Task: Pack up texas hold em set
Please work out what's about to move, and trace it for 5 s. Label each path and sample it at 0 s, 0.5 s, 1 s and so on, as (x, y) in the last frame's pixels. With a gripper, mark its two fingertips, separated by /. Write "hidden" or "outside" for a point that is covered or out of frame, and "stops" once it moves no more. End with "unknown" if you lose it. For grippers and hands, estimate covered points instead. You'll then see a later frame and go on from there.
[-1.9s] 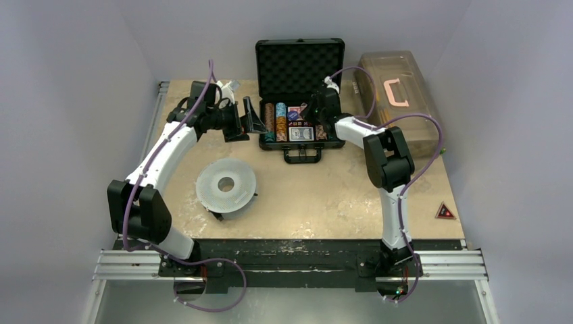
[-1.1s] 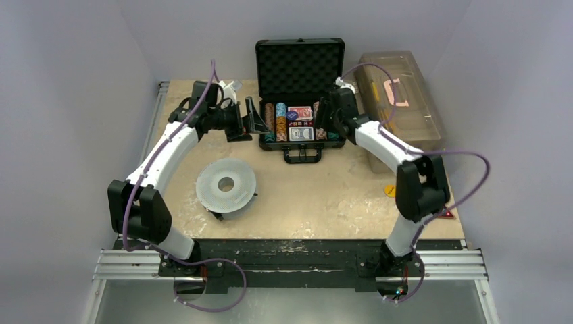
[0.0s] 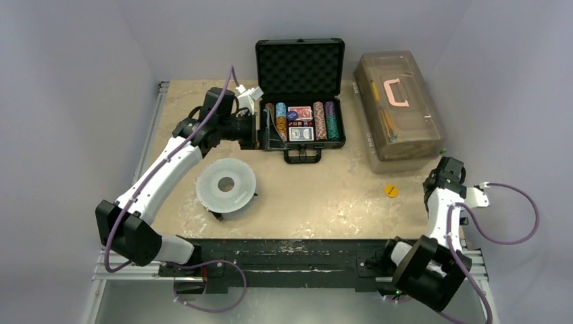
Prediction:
red and black triangular button: hidden hidden hidden hidden hidden hidden hidden hidden (415, 201) (379, 184) (334, 171)
robot's left gripper: (269, 147)/(287, 147) (273, 152)/(290, 152) (273, 152)/(290, 152) (273, 152)/(290, 152) (274, 152)/(290, 153) (274, 152)/(290, 153) (274, 152)/(290, 153) (273, 152)/(290, 153) (273, 153)/(291, 153) (274, 154)/(292, 154) (277, 159)/(293, 158)
robot's right gripper: (431, 197)/(436, 223) (450, 193)/(456, 217) (446, 193)/(452, 217) (444, 197)/(449, 220) (444, 199)/(449, 220) (444, 200)/(448, 217) (444, 202)/(447, 216) (439, 200)/(443, 213) (421, 193)/(425, 206) (382, 175)/(387, 187) (339, 166)/(345, 177)

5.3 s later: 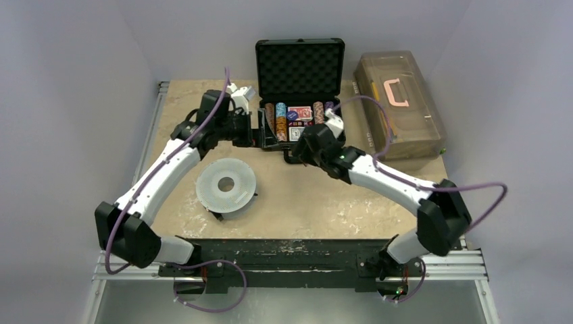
red and black triangular button: (304, 162) hidden hidden (304, 133) stops
yellow round button: hidden (391, 191) (391, 191) hidden hidden (391, 191) (391, 191) (389, 191) (371, 195) (356, 199) (356, 199)
robot's left gripper: (260, 142)/(278, 142) (251, 134)/(271, 136) (250, 135)/(269, 135) (252, 137)/(270, 136) (253, 137)/(271, 136) (257, 139)/(275, 138) stops
robot's right gripper: (296, 148)/(308, 153) (284, 126)/(296, 125) (296, 128)/(308, 126) (291, 132)/(309, 129) (323, 133)/(347, 134) (389, 177)/(407, 197) (410, 193)/(412, 199) (400, 187)/(401, 190) (371, 187)/(372, 189) (355, 188)/(370, 205) (344, 198)/(366, 205)

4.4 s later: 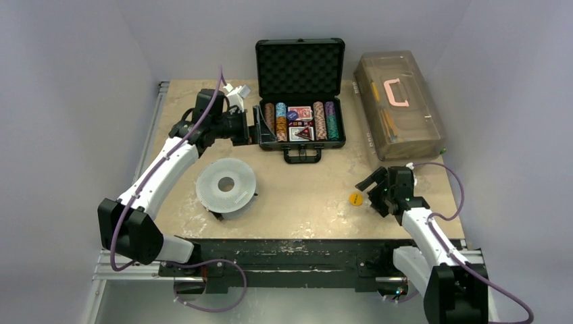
yellow round button: (356, 199) (356, 199) (356, 198) (354, 198) (353, 197) (341, 189) (318, 187) (311, 190) stops
robot's left gripper: (260, 141)/(277, 140) (261, 141)/(278, 139) (262, 141)/(278, 140) (262, 141)/(278, 140) (262, 142)/(278, 140) (263, 143)/(279, 141) (273, 149)/(288, 146) (273, 147)/(289, 148) (258, 139)/(277, 142) (250, 136)/(271, 139) (251, 138)/(272, 141)
robot's right gripper: (356, 187)/(369, 203) (344, 197)/(367, 206) (342, 197)/(362, 202) (344, 196)/(359, 200) (346, 196)/(356, 199) (339, 186)/(348, 191) (320, 167)/(324, 175) (306, 173)/(321, 182) (293, 186)/(318, 181) (299, 187)/(321, 184) (302, 194)/(318, 191)

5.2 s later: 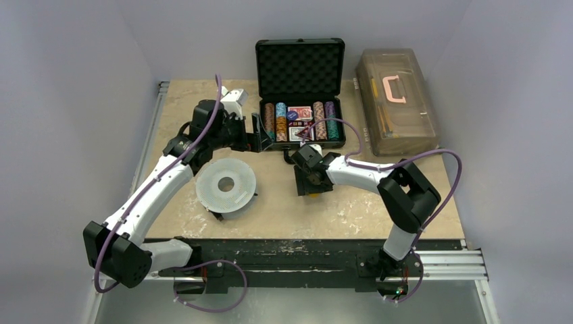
yellow round button: (313, 191) (312, 191) (310, 187) (304, 170) hidden hidden hidden hidden (293, 114) stops
robot's right gripper: (303, 193)/(318, 191) (305, 191)/(316, 190) (305, 189)/(314, 188) (300, 174)/(309, 173) (296, 134)/(305, 134) (293, 116)/(301, 116) (290, 112)/(299, 112) (289, 112)/(298, 112) (284, 110)/(298, 109) (289, 93)/(306, 97) (308, 42)/(316, 55)

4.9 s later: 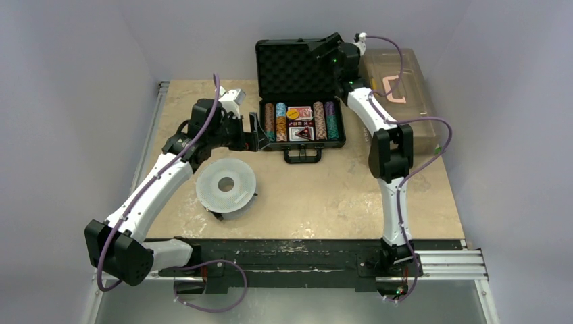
black poker case: (300, 98) (300, 98) (300, 98) (300, 98) (300, 98) (300, 98) (300, 98) (301, 101) (301, 113) (299, 125) (298, 131)
robot's left gripper: (249, 139)/(269, 141) (250, 140)/(270, 142) (251, 140)/(271, 142) (251, 141)/(271, 142) (251, 141)/(271, 142) (251, 140)/(271, 142) (250, 140)/(270, 142) (246, 138)/(266, 138) (238, 133)/(259, 133) (239, 131)/(259, 131) (255, 138)/(273, 135)
robot's right gripper: (309, 43)/(317, 56) (309, 40)/(312, 50) (316, 27)/(317, 33) (315, 41)/(317, 47) (315, 36)/(317, 44) (317, 33)/(319, 40) (320, 37)/(320, 38) (323, 46)/(323, 46) (323, 76)/(323, 76) (312, 132)/(323, 137) (323, 173)/(332, 173)

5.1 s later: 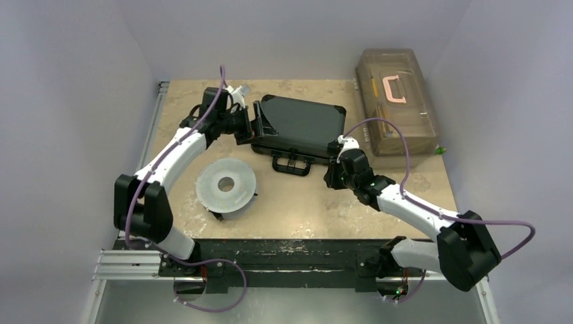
robot's left gripper: (262, 140)/(277, 134) (273, 132)/(282, 128) stops
robot's right gripper: (324, 178)/(327, 177) (326, 178)/(326, 178) (335, 167)/(335, 167) (321, 166)/(330, 167) (289, 169)/(294, 168) (276, 178)/(283, 170) (283, 170)/(285, 165) (286, 170)/(288, 166) (286, 161)/(286, 161) (288, 155)/(288, 155) (290, 149)/(290, 149)

